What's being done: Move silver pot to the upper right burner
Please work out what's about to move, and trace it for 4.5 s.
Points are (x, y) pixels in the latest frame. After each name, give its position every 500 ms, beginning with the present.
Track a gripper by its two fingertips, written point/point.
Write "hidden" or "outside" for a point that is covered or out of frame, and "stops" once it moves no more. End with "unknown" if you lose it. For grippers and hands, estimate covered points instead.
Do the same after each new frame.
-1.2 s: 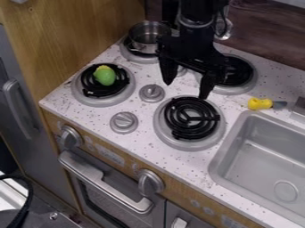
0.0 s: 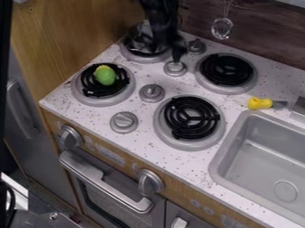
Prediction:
silver pot: (150, 38) (150, 38) (150, 38) (150, 38) (150, 38) (174, 47) (199, 57) (224, 66) (229, 69) (230, 70)
black robot gripper: (153, 52)/(176, 62) (156, 38)/(175, 48) (155, 41)/(174, 50) (156, 44)/(170, 51) (161, 46)/(166, 49) (187, 56)/(192, 59) (212, 65)/(217, 69) (238, 74)/(243, 79) (240, 72)/(250, 81) (236, 69)/(253, 82)

